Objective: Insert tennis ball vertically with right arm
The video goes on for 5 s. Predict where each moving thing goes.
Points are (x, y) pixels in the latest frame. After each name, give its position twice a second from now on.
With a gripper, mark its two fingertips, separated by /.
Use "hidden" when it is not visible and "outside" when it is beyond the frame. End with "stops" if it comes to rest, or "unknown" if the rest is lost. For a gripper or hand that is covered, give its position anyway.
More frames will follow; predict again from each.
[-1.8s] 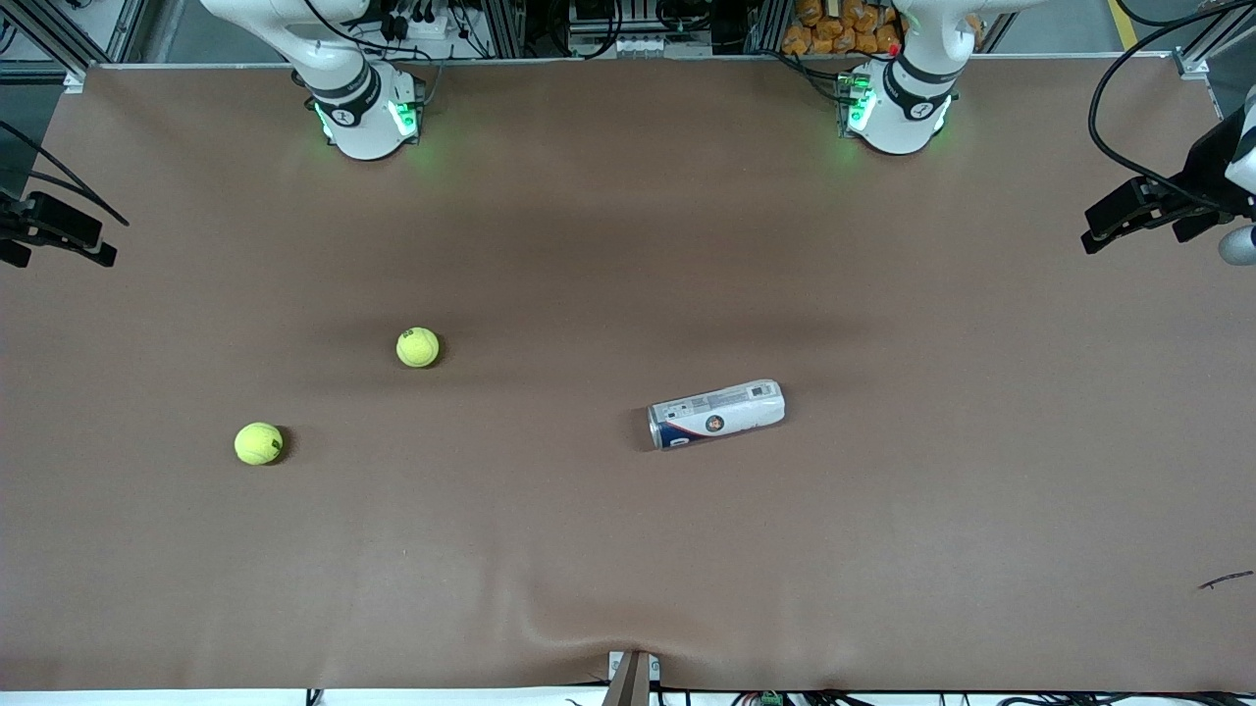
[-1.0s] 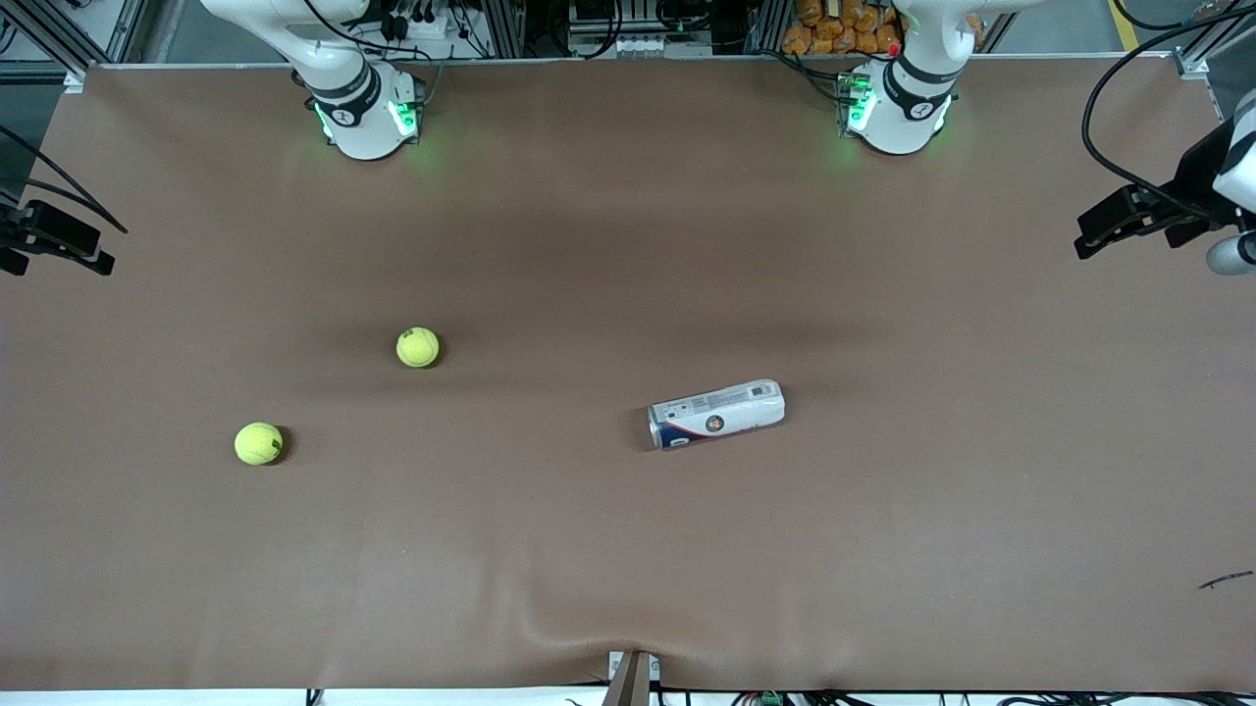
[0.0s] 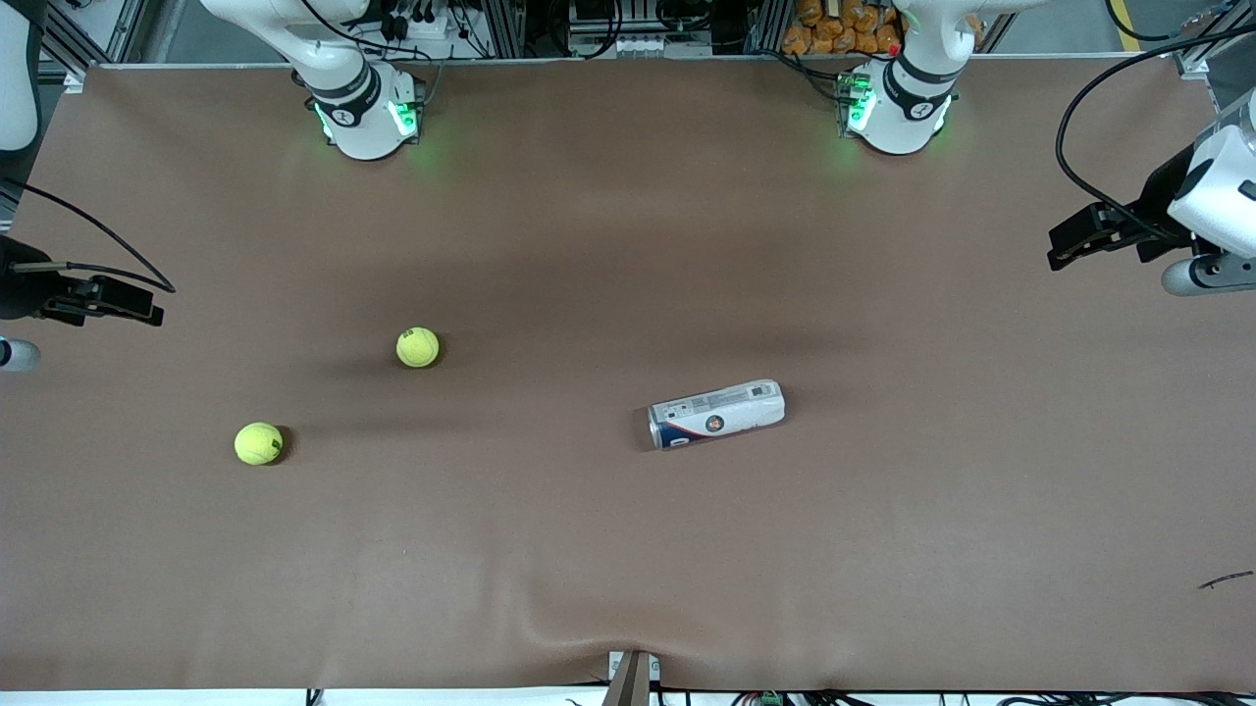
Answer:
robot's left gripper: (1054, 264)/(1137, 255) (1050, 267)/(1132, 258) (941, 304)/(1018, 307) (813, 337)/(881, 352) (754, 366)/(816, 385) (686, 367)/(742, 391) (682, 366)/(727, 400) (700, 367)/(724, 415) (719, 376)/(731, 426) (724, 383)/(735, 433) (732, 389)/(744, 438)
robot's right gripper: (87, 318)/(159, 318) (107, 332)/(176, 331) (107, 333)/(176, 333) (110, 334)/(178, 334) (117, 339)/(184, 340) (135, 354)/(198, 356) (167, 368)/(226, 369) (171, 368)/(229, 369) (176, 371)/(235, 371) (188, 387)/(246, 386) (210, 418)/(266, 415)

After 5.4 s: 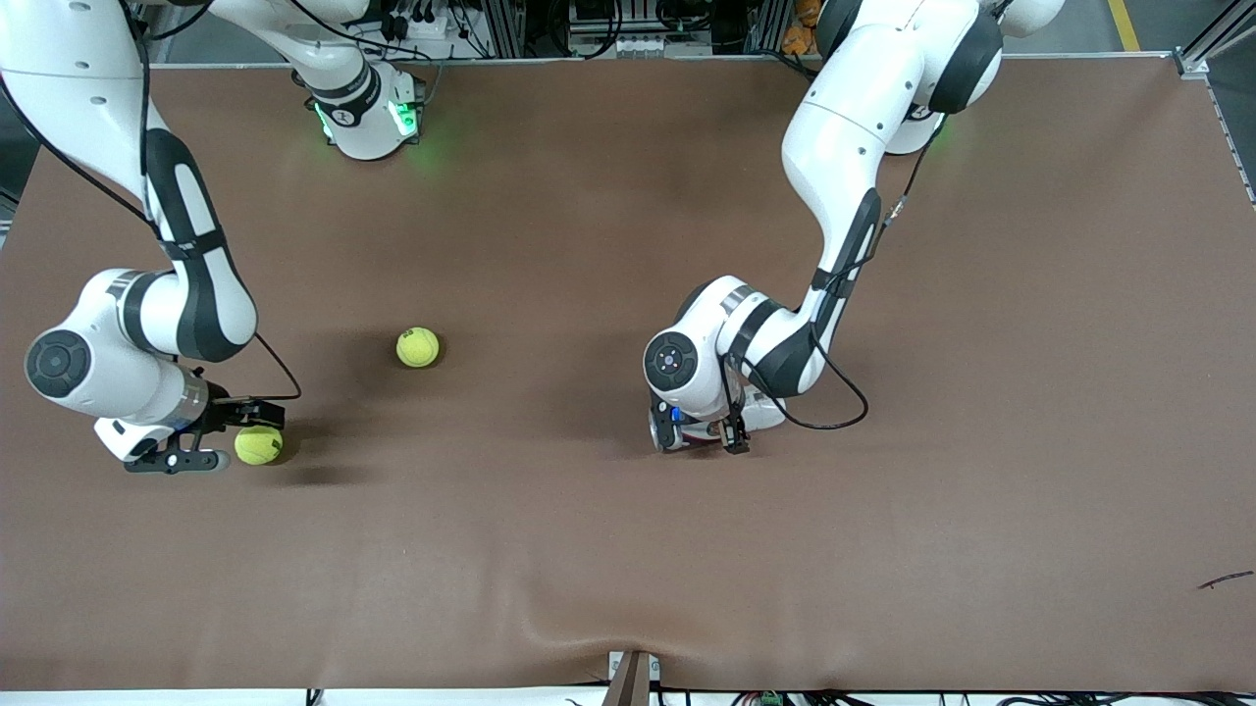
yellow tennis ball: (259, 443) (259, 443) (259, 443) (259, 443) (253, 447) (247, 451) (241, 453) (266, 430) (315, 403) (383, 376) (448, 372)
white and blue tennis ball can: (716, 414) (717, 418) (695, 418) (672, 418) (616, 414) (556, 403) (497, 378) (505, 377) (524, 377) (536, 378) (536, 378)
robot's left gripper: (734, 390)/(744, 437) (739, 396)/(747, 436) (728, 396)/(737, 433) (689, 398)/(700, 433) (639, 400)/(655, 433) (565, 390)/(588, 421) (505, 368)/(531, 397) (505, 370)/(530, 402) (519, 375)/(543, 406) (528, 379)/(551, 410) (530, 382)/(553, 412)
robot's right gripper: (225, 425)/(278, 423) (226, 440)/(279, 436) (222, 447)/(275, 440) (224, 446)/(277, 439) (232, 447)/(278, 441) (229, 459)/(266, 454) (224, 459)/(262, 453) (253, 431)/(287, 430) (301, 399)/(338, 406) (369, 366)/(406, 379) (483, 320)/(516, 342)

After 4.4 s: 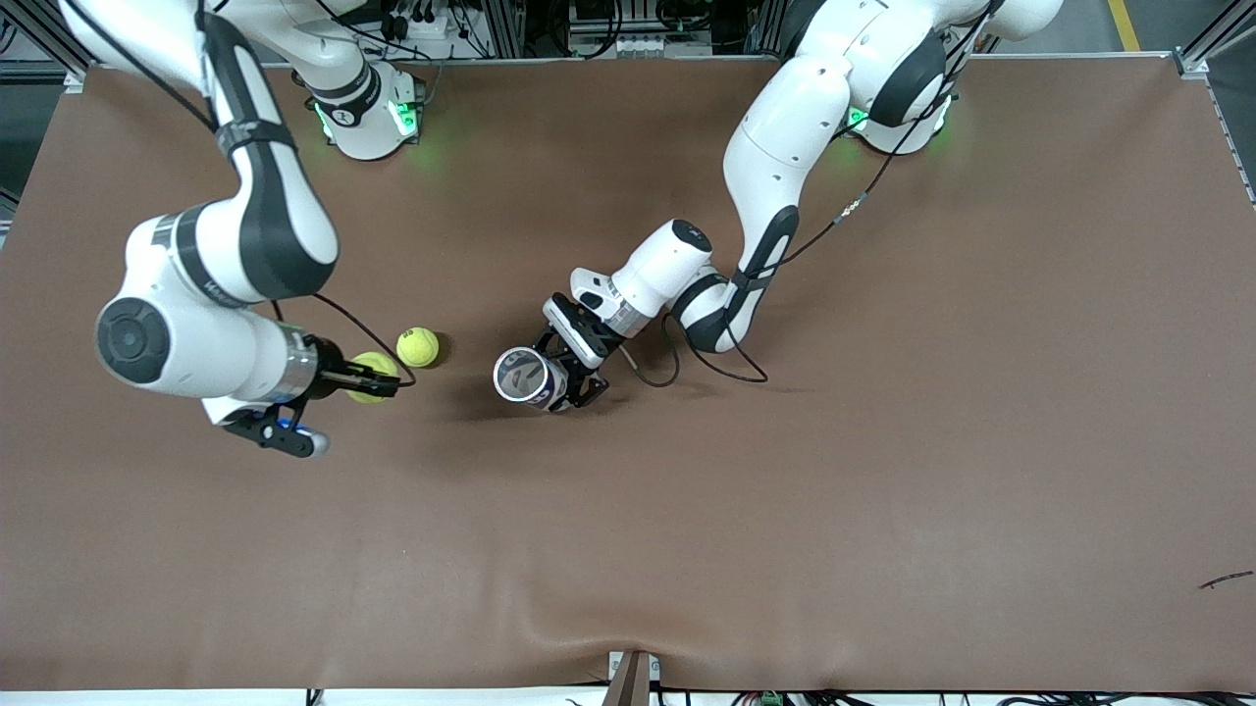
yellow tennis ball: (371, 377) (436, 373) (501, 369) (520, 372) (528, 375) (536, 378) (536, 378) (537, 377) (542, 371) (546, 371) hidden
robot's right gripper: (358, 371)/(395, 383) (468, 326)/(501, 346) (499, 346)/(529, 371) (502, 362)/(534, 389) (489, 360)/(532, 396) (392, 358)/(444, 383) (382, 339)/(432, 355) (394, 334)/(441, 349) (403, 338)/(436, 348) (378, 339)/(414, 350) (437, 326)/(470, 347)

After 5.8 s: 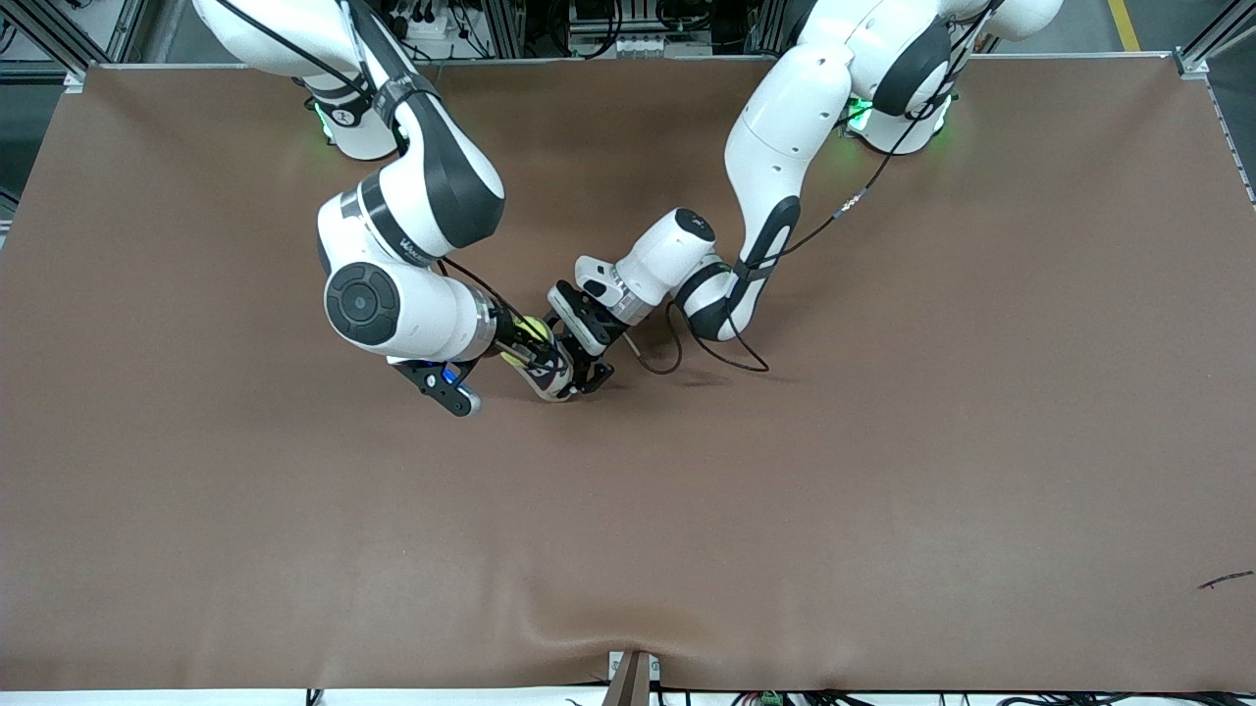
robot's left gripper: (533, 361)/(558, 396) (533, 360)/(559, 396) (542, 353)/(571, 393) (588, 357)/(621, 394) (660, 427)/(705, 458) (755, 513)/(815, 534) (842, 501)/(913, 512) (1005, 413)/(1084, 409) (1062, 275)/(1142, 269) (1032, 202)/(1115, 201) (1071, 196)/(1154, 189)
robot's right gripper: (509, 323)/(542, 346) (487, 333)/(534, 367) (246, 376)/(306, 385) (119, 299)/(192, 298) (92, 273)/(167, 270) (62, 265)/(141, 262) (57, 258)/(135, 258) stops

